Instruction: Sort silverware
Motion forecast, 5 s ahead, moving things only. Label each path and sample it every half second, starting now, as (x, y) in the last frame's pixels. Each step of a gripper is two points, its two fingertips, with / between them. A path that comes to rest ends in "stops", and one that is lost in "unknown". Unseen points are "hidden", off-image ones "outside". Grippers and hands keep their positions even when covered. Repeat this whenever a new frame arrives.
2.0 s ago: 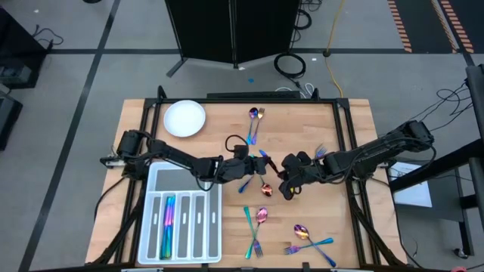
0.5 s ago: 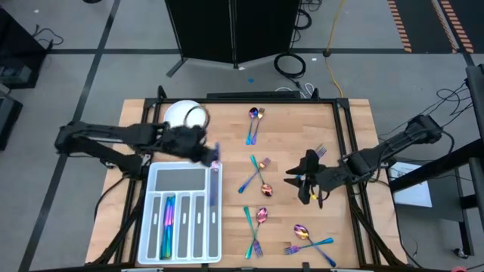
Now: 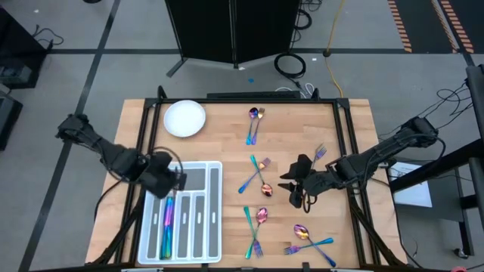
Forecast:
iridescent knife: (173, 196) (163, 225) (164, 225) stops
robot's left gripper: (178, 182)/(178, 182) (167, 206)/(167, 206) (169, 210)/(169, 210) (164, 211)/(166, 211) (169, 207)/(171, 207) (212, 194)/(212, 195) (232, 179)/(233, 181) (249, 188)/(250, 191) (254, 214)/(254, 216) (273, 207)/(273, 209) (294, 187)/(295, 189)
robot's right gripper: (278, 184)/(280, 178) (278, 186)/(279, 179) (278, 186)/(279, 180) (278, 187)/(279, 180) (278, 187)/(279, 180) (278, 187)/(279, 180) (278, 186)/(279, 180) (285, 188)/(287, 182) (294, 200)/(296, 194) (297, 204)/(299, 198) (304, 189)/(307, 184)

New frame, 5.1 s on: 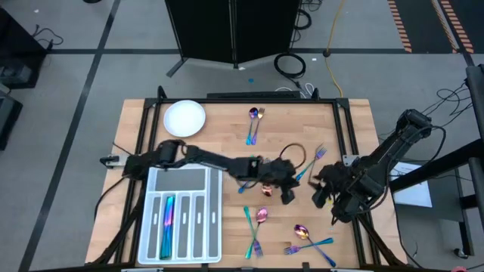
iridescent fork: (314, 162) (314, 162) (314, 162) (314, 162) (314, 162) (314, 162) (313, 164) (309, 158) (293, 151) (277, 156) (266, 163)
robot's left gripper: (299, 183)/(300, 185) (306, 161)/(306, 163) (287, 151)/(287, 153) (261, 162)/(262, 164) (261, 172)/(262, 175) (261, 173)/(262, 175) (261, 173)/(261, 175) (261, 173)/(262, 175) (267, 182)/(267, 185) (274, 186)/(274, 188) (267, 177)/(267, 179)
robot's right gripper: (309, 181)/(313, 177) (321, 165)/(327, 163) (318, 165)/(324, 162) (319, 164)/(325, 162) (314, 164)/(320, 164) (311, 164)/(317, 164) (313, 164)/(314, 164) (311, 160)/(311, 160) (293, 151)/(293, 151) (279, 159)/(279, 159) (270, 168)/(270, 168)

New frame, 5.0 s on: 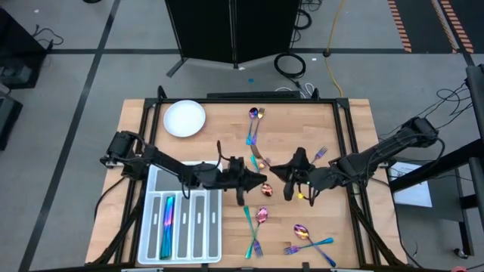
iridescent fork: (266, 163) (264, 168) (261, 173) (260, 172) (260, 171) (260, 169) (257, 161) (253, 149) stops
robot's left gripper: (267, 177)/(267, 179) (268, 177)/(268, 179) (268, 177)/(268, 179) (267, 174)/(267, 176) (267, 175)/(267, 175) (267, 175)/(267, 175) (254, 151)/(254, 151) (253, 145)/(253, 145) (252, 144)/(252, 144) (252, 146)/(252, 146) (253, 147)/(255, 149)
robot's right gripper: (270, 168)/(270, 168) (268, 177)/(268, 177) (269, 183)/(269, 183) (268, 182)/(268, 182) (267, 178)/(267, 178) (267, 175)/(268, 171) (272, 163)/(276, 155) (266, 158)/(272, 153) (252, 159)/(258, 155) (257, 151)/(261, 148) (258, 150)/(258, 150)

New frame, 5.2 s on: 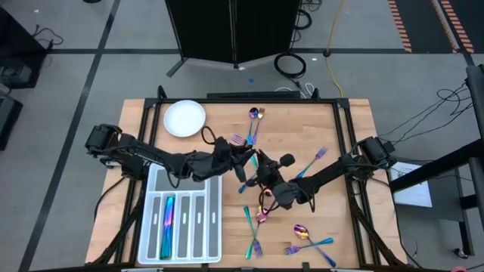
iridescent fork: (251, 149) (256, 161) (261, 178) (256, 178) (251, 178) (247, 178) (247, 178) (243, 172) (242, 171) (240, 170) (238, 172)
robot's left gripper: (253, 146)/(256, 150) (255, 165)/(256, 174) (251, 176)/(251, 187) (251, 175)/(251, 185) (253, 174)/(253, 184) (252, 176)/(252, 181) (252, 176)/(252, 176) (245, 168)/(245, 168) (243, 170)/(243, 170) (243, 170)/(243, 170) (240, 174)/(240, 180)
robot's right gripper: (258, 150)/(258, 150) (255, 165)/(255, 165) (256, 183)/(256, 183) (250, 185)/(250, 185) (245, 179)/(245, 179) (244, 178)/(244, 178) (244, 179)/(244, 179) (245, 183)/(247, 175) (244, 181)/(246, 171) (244, 172)/(244, 171) (245, 177)/(245, 177)

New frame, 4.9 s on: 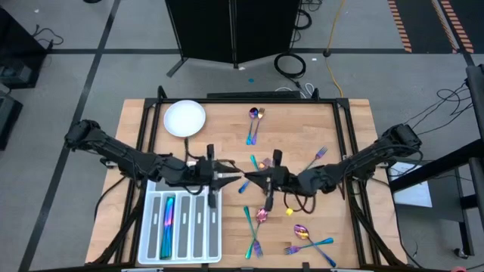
iridescent fork: (237, 169) (239, 184) (237, 181) (236, 179) (235, 178) (229, 176) (209, 179) (195, 204) (188, 217) (184, 224) (184, 223)
robot's left gripper: (241, 172)/(242, 177) (239, 183)/(238, 189) (239, 180)/(238, 187) (240, 176)/(239, 183) (239, 179)/(239, 179) (231, 169)/(231, 169) (212, 182)/(212, 182) (196, 207)/(196, 207) (189, 227)/(189, 227) (188, 224)/(188, 224) (186, 223)/(187, 223)
robot's right gripper: (245, 174)/(245, 174) (243, 188)/(243, 188) (241, 186)/(241, 186) (241, 186)/(241, 186) (241, 184)/(241, 183) (250, 181)/(253, 170) (256, 187)/(259, 176) stops

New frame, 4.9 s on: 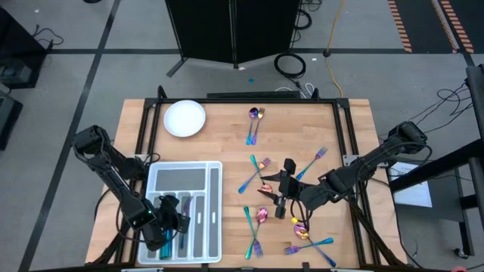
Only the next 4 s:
robot's left gripper: (187, 222)/(187, 222) (185, 224)/(187, 224) (180, 230)/(183, 231) (198, 208)/(199, 211) (232, 190)/(233, 193) (249, 176)/(250, 179) (257, 174)/(259, 178) (254, 171)/(256, 175) (254, 176)/(256, 179)
robot's right gripper: (258, 189)/(260, 178) (258, 189)/(260, 178) (258, 189)/(260, 178) (258, 190)/(260, 179) (263, 196)/(265, 186) (282, 176)/(286, 167) stops

